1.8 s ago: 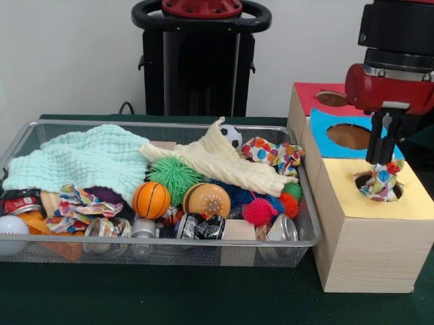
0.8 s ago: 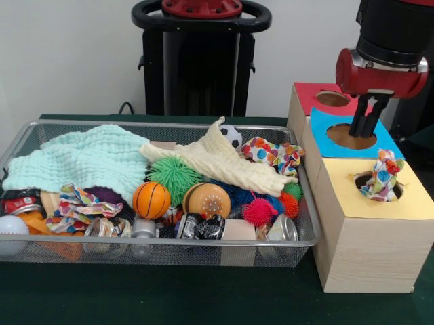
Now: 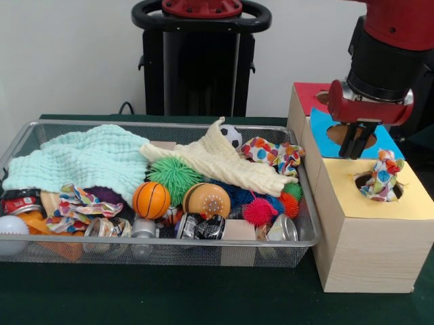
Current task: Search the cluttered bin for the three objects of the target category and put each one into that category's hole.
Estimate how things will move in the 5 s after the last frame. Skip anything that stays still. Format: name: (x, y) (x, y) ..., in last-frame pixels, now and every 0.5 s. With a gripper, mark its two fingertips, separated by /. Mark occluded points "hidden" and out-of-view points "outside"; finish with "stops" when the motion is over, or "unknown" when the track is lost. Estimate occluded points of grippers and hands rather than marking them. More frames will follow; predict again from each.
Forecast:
gripper: (344, 155)/(344, 155) (359, 164)/(359, 164) (368, 161)/(368, 161) (377, 156)/(377, 156) (392, 142)/(392, 142) (399, 130)/(399, 130) (398, 130)/(398, 130) (396, 132)/(396, 132) (395, 134)/(395, 134) (389, 140)/(389, 140) (384, 145)/(384, 145)

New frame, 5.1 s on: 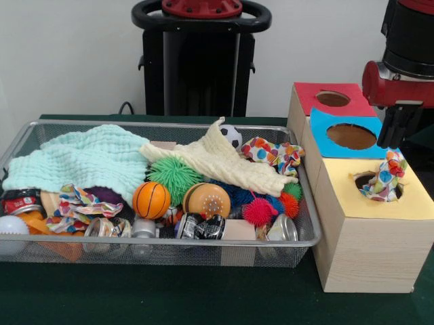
gripper: (383, 146)/(383, 146) (378, 157)/(378, 157) (375, 167)/(375, 167) (365, 171)/(365, 171) (363, 172)/(363, 172) (363, 173)/(363, 173) (368, 168)/(368, 168) (373, 162)/(373, 162) stops

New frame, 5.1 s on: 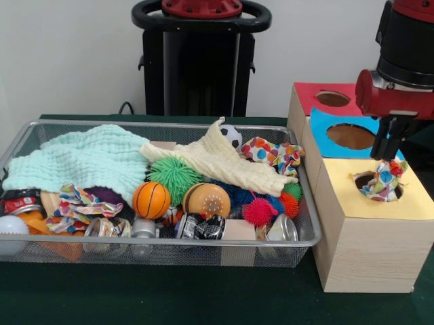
gripper: (376, 158)/(376, 158) (389, 153)/(389, 153) (402, 156)/(402, 156) (402, 166)/(402, 166) (395, 172)/(395, 172) (393, 174)/(393, 174) (391, 176)/(391, 176) (389, 177)/(389, 177) (385, 178)/(385, 178) (374, 181)/(374, 181) (370, 183)/(370, 183)

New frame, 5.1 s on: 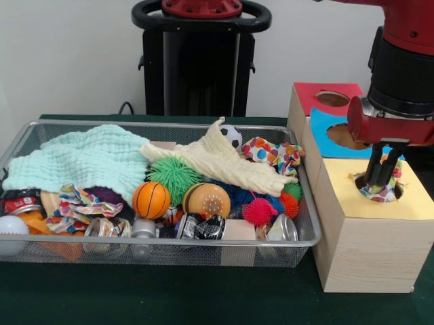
gripper: (370, 183)/(370, 183) (370, 183)/(370, 183) (370, 183)/(370, 183) (369, 184)/(369, 184) (366, 187)/(366, 187) (364, 189)/(364, 189) (363, 194)/(363, 194) (364, 194)/(364, 194) (363, 194)/(363, 194) (363, 185)/(363, 185) (371, 167)/(371, 167)

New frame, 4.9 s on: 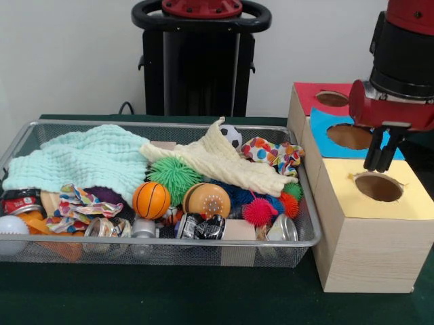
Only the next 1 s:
gripper: (369, 171)/(369, 171) (355, 156)/(355, 156) (286, 158)/(286, 158)

